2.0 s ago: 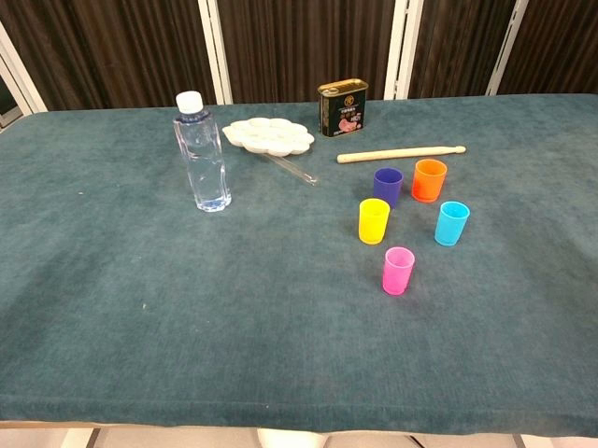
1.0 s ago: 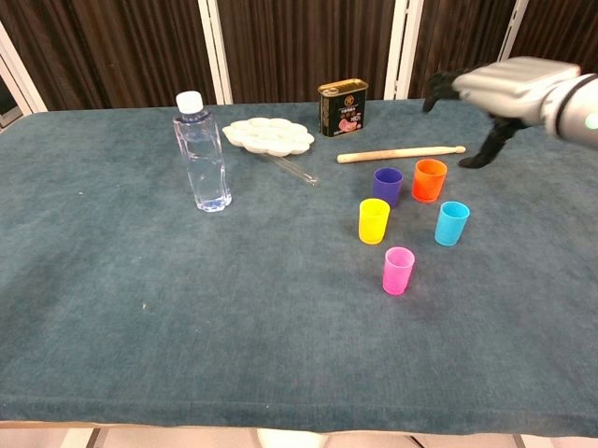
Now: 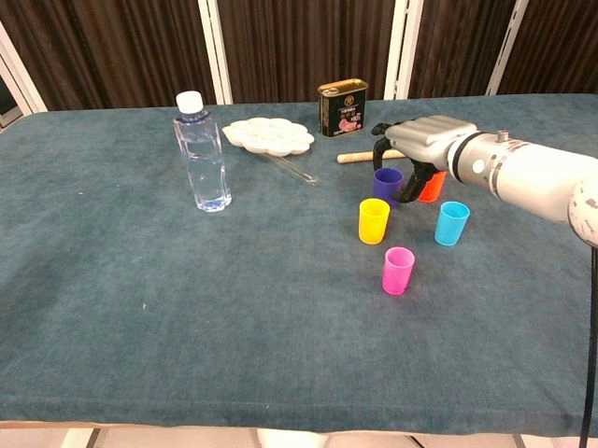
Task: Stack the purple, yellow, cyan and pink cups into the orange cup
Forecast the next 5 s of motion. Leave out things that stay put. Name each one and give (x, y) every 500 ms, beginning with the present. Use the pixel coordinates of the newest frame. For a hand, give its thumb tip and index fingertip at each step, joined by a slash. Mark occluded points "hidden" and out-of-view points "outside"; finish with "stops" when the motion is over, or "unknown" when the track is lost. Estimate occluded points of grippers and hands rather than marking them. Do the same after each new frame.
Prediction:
purple cup: (387, 188) (388, 156) (442, 133) (432, 161) (429, 179) hidden hidden (429, 179) stops
yellow cup: (373, 221) (373, 221) (373, 221) (373, 221) (373, 221) (372, 219) (370, 206) (440, 122) (435, 147) (430, 169) (429, 178)
five-fingered robot hand: (394, 196)/(377, 169) (392, 162)/(382, 135) (448, 139)/(435, 112) (442, 160)/(421, 126) (419, 189)/(384, 134) (393, 222)/(365, 187) (377, 214)/(361, 188) (445, 131)/(435, 101) (440, 156)/(429, 129) (443, 174)/(416, 127) (477, 216)/(436, 168)

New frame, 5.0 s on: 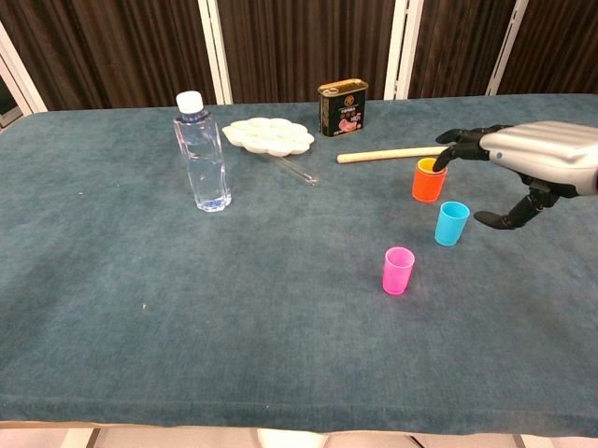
cyan cup: (451, 223) (451, 223) (448, 216) (443, 125) (436, 149) (429, 177) stops
pink cup: (397, 271) (397, 271) (397, 271) (397, 271) (397, 271) (397, 271) (397, 271) (397, 271) (410, 205) (433, 132) (434, 156)
five-fingered robot hand: (477, 216)/(436, 168) (466, 226)/(438, 195) (457, 220)/(440, 196) (451, 132)/(442, 104) (442, 153)/(430, 122) (429, 175)/(403, 113) (421, 275)/(374, 225) (412, 277)/(385, 251) (421, 212)/(405, 187) (442, 139)/(433, 113) (446, 156)/(435, 116)

